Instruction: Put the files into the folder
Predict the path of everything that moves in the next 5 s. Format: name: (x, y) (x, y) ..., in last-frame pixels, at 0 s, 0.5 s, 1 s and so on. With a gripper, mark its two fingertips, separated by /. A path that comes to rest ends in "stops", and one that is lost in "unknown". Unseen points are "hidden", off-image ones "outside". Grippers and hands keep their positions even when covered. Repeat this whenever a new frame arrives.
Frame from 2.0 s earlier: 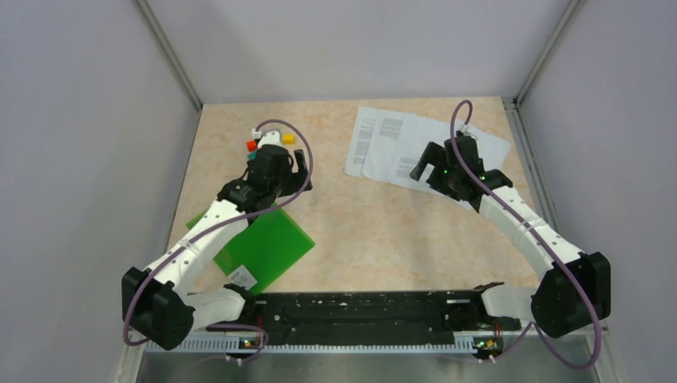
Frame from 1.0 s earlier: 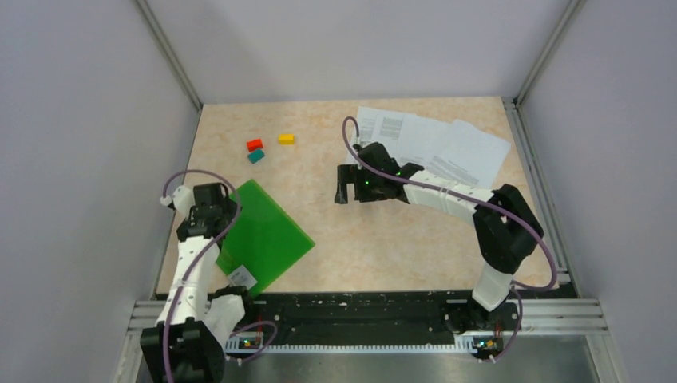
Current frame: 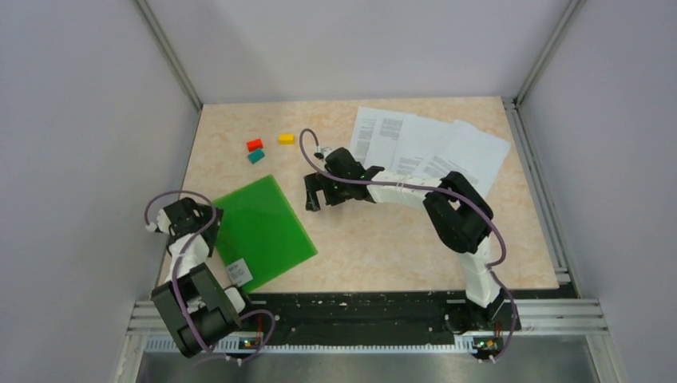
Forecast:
green folder: (259, 232) (277, 232) (315, 223) stops
robot's left gripper: (214, 243)/(222, 216) (237, 228)/(250, 203) (275, 226)/(292, 205) (261, 200)/(284, 183) (260, 183)/(280, 172) (267, 188)/(283, 178) (271, 191)/(277, 187) (272, 192)/(274, 191) (273, 194)/(274, 193) (244, 183)/(263, 166) (240, 176)/(261, 155)
robot's right gripper: (307, 208)/(330, 199) (295, 217)/(318, 208) (324, 201)/(349, 196) (341, 218)/(368, 218) (319, 253)/(343, 260) (304, 262)/(326, 275) (313, 253)/(328, 270) (322, 249)/(331, 260) (328, 252)/(329, 252) (312, 254)/(312, 254) (297, 257)/(297, 257)

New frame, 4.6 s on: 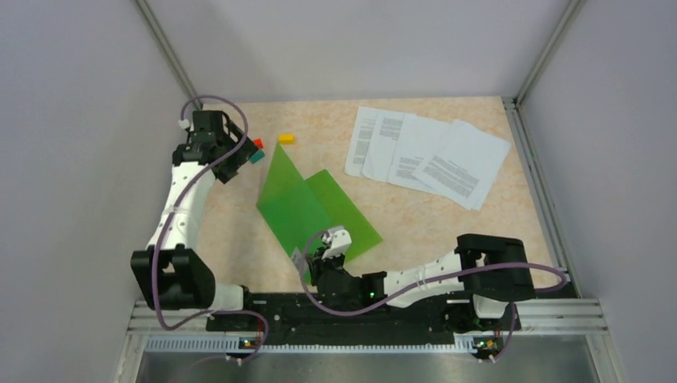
green folder: (314, 217) (313, 220) (311, 221) (310, 221) (323, 227) (323, 232) (310, 235) (301, 237) (299, 237) (301, 233) (303, 231)
robot's left gripper: (237, 172)/(257, 152) (240, 181)/(261, 162) (245, 193)/(246, 192) (257, 191)/(257, 191) (275, 192)/(275, 192) (257, 202)/(271, 195) (227, 195)/(249, 185) (239, 185)/(248, 180) (253, 196)/(257, 195) (257, 204)/(272, 195) (261, 193)/(280, 180)
robot's right gripper: (307, 254)/(307, 254) (292, 258)/(293, 257) (282, 264)/(291, 257) (279, 321)/(300, 289) (294, 281)/(321, 256) (304, 250)/(334, 240) (289, 250)/(319, 240) (294, 247)/(323, 238) (292, 246)/(320, 236) (295, 244)/(321, 233) (298, 241)/(323, 231)

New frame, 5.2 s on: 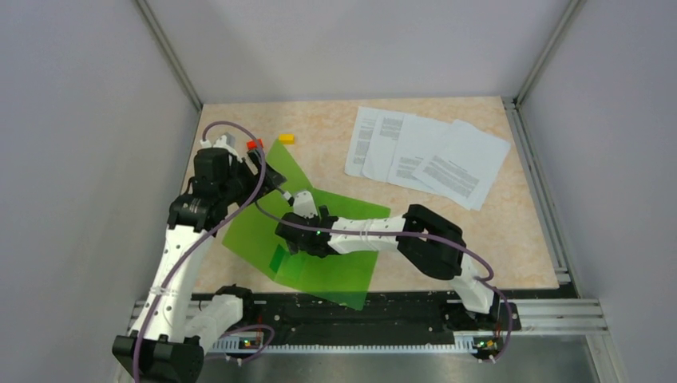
green folder: (303, 231) (300, 230) (304, 233) (316, 238) (337, 241) (351, 239) stops
robot's left gripper: (262, 191)/(283, 178) (263, 174)/(283, 161) (257, 184)/(274, 173) (267, 211)/(275, 206) (299, 231)/(304, 229) (318, 238)/(318, 237) (320, 233)/(320, 233) (309, 234)/(315, 232) (294, 243)/(302, 240) (294, 245)/(295, 244) (295, 243)/(295, 243)
robot's right gripper: (298, 241)/(324, 231) (299, 240)/(324, 230) (309, 242)/(334, 232) (321, 241)/(339, 234) (341, 236)/(353, 232) (352, 228)/(363, 226) (362, 230)/(374, 226) (360, 233)/(368, 230) (359, 241)/(365, 239) stops

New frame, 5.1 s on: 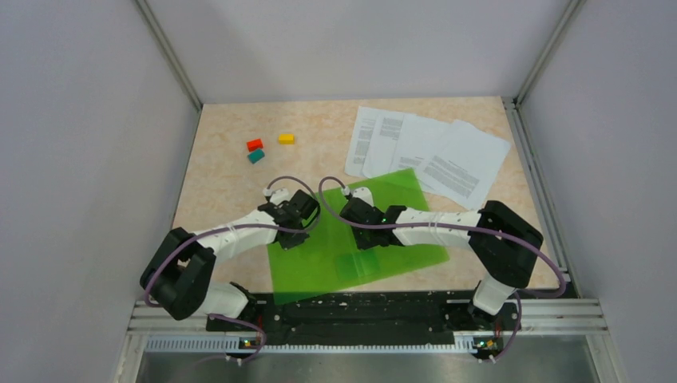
robot's left gripper: (295, 243)/(295, 243) (296, 241)/(296, 241) (297, 240)/(297, 240) (299, 238)/(299, 238) (304, 236)/(304, 236) (300, 239)/(303, 237) (283, 242)/(298, 234) stops
robot's right gripper: (361, 241)/(363, 240) (362, 239)/(364, 238) (364, 238)/(365, 237) (367, 236)/(368, 236) (381, 238)/(382, 238) (376, 237)/(380, 236) (367, 229)/(372, 227) stops

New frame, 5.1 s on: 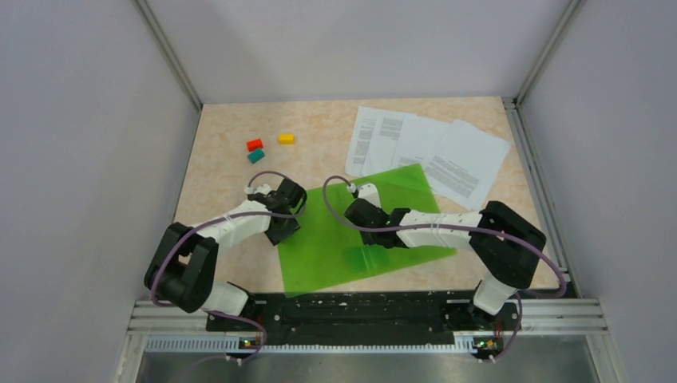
robot's left gripper: (279, 240)/(290, 233) (278, 239)/(288, 231) (277, 239)/(288, 230) (276, 238)/(287, 230) (277, 238)/(299, 227) (298, 236)/(320, 227) stops

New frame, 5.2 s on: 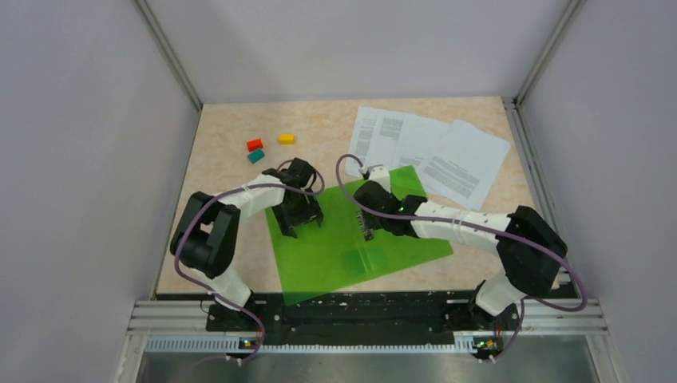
green folder: (357, 235) (357, 233) (357, 233) (357, 233) (357, 233) (357, 233) (354, 233) (344, 234) (329, 235) stops
robot's left gripper: (296, 236)/(318, 226) (300, 217)/(323, 212) (302, 194)/(326, 189) (300, 194)/(324, 189) (299, 192)/(324, 188) (301, 193)/(326, 188) (301, 196)/(326, 191) (303, 195)/(328, 191) (309, 180)/(335, 175) (331, 141)/(355, 136) (343, 136)/(365, 132)
robot's right gripper: (368, 217)/(380, 214) (378, 230)/(382, 229) (357, 227)/(359, 226) (349, 213)/(352, 212) (344, 199)/(358, 197) (364, 214)/(377, 211) (362, 219)/(369, 218) (351, 219)/(354, 219) (330, 220)/(353, 222) (417, 152)/(442, 167) (479, 152)/(496, 175)

